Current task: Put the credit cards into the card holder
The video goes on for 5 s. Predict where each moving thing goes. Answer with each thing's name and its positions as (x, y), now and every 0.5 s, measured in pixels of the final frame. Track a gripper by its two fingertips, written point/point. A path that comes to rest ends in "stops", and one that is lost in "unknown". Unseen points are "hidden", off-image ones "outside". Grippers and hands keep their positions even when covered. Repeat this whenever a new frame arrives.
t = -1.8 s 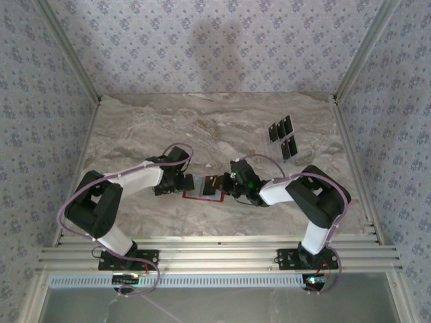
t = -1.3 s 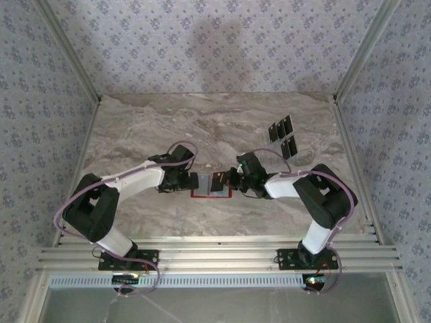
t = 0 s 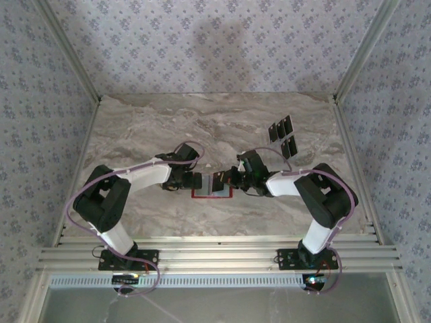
black credit card: (218, 182) (218, 177) (215, 180) (214, 181) (214, 184) (214, 184) (214, 185) (213, 185) (210, 185) stops
robot's right gripper: (222, 179)/(223, 179) (221, 175)/(221, 175) (219, 178)/(219, 178) (217, 179)/(218, 179) (217, 182)/(218, 182) (217, 182)/(217, 182) (217, 183)/(218, 183) (217, 183)/(217, 184) (213, 183)/(214, 183) (210, 181)/(218, 185) (218, 181)/(220, 182)

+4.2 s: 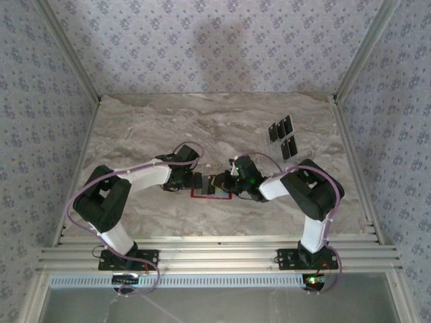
black credit card: (209, 185) (209, 185) (209, 186) (208, 186) (204, 186) (200, 186) stops
robot's left gripper: (174, 186)/(196, 184) (171, 187)/(193, 185) (162, 189)/(185, 187) (162, 191)/(184, 189) (163, 191)/(185, 189) (163, 191)/(186, 189) (163, 191)/(186, 189) (159, 190)/(181, 186) (159, 191)/(181, 187) (162, 188)/(185, 184) (168, 185)/(190, 182)
robot's right gripper: (213, 183)/(214, 184) (212, 181)/(221, 184) (219, 183)/(219, 183) (217, 186)/(217, 186) (212, 185)/(212, 185) (207, 186)/(208, 186) (206, 185)/(206, 185) (210, 182)/(210, 182) (206, 188)/(207, 188) (211, 174)/(219, 175) (213, 176)/(221, 176)

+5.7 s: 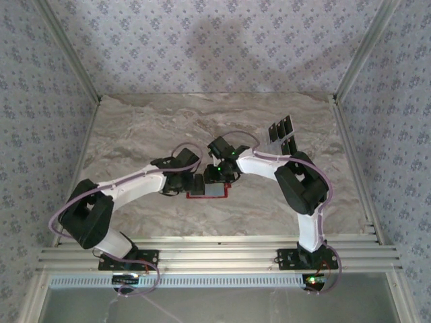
robot's left gripper: (174, 187)/(197, 185) (181, 188)/(203, 188) (180, 189)/(202, 189) (184, 190)/(206, 190) (188, 191)/(209, 191) (186, 190)/(208, 191) (186, 190)/(208, 190) (186, 190)/(208, 190) (186, 190)/(208, 190) (185, 189)/(207, 189) (176, 183)/(199, 182)

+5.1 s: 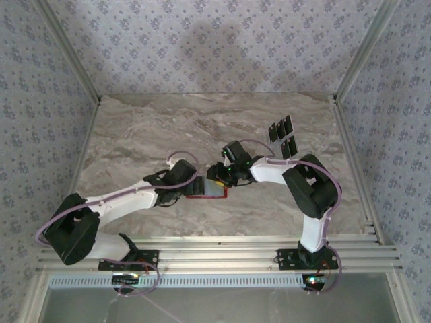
robot's left gripper: (174, 185)/(197, 183) (172, 186)/(194, 184) (172, 187)/(195, 185) (176, 190)/(198, 189) (180, 191)/(202, 191) (187, 186)/(209, 187) stops

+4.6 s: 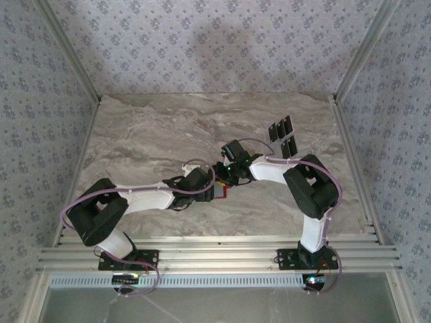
robot's left gripper: (186, 190)/(208, 190) (186, 189)/(208, 190) (186, 190)/(207, 190) (184, 191)/(205, 190) (183, 191)/(203, 190) (182, 191)/(203, 190) (182, 191)/(203, 190) (176, 189)/(199, 187) (164, 186)/(187, 181) (158, 186)/(181, 181) (158, 191)/(181, 186)
robot's right gripper: (209, 178)/(217, 182) (207, 179)/(215, 182) (205, 179)/(213, 182) (206, 179)/(214, 182) (206, 177)/(215, 181) (206, 180)/(215, 184) (204, 178)/(212, 181) (200, 176)/(209, 180) (189, 173)/(198, 177) (180, 176)/(189, 179) (189, 162)/(198, 165)

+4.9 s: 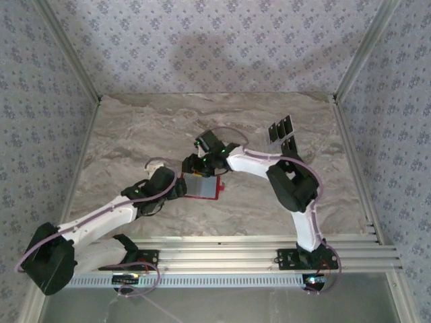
black credit card: (273, 133) hidden (273, 133) (273, 133) (272, 132) (271, 131) (268, 129) (266, 128) (264, 135) (258, 151) (230, 171)
robot's left gripper: (157, 190)/(180, 184) (162, 187)/(184, 183) (165, 188)/(187, 183) (167, 186)/(189, 181) (168, 185)/(190, 181) (168, 185)/(190, 181) (168, 185)/(190, 181) (168, 185)/(190, 181) (175, 184)/(197, 180) (184, 187)/(206, 184) (170, 183)/(193, 179)
robot's right gripper: (184, 170)/(193, 173) (243, 138)/(254, 140) (266, 133)/(275, 132) (271, 128)/(279, 127) (271, 131)/(276, 130) (272, 130)/(275, 130) (271, 130)/(272, 130) (268, 126)/(268, 126) (265, 126)/(266, 126) (263, 145)/(264, 145) (232, 168)/(232, 168)

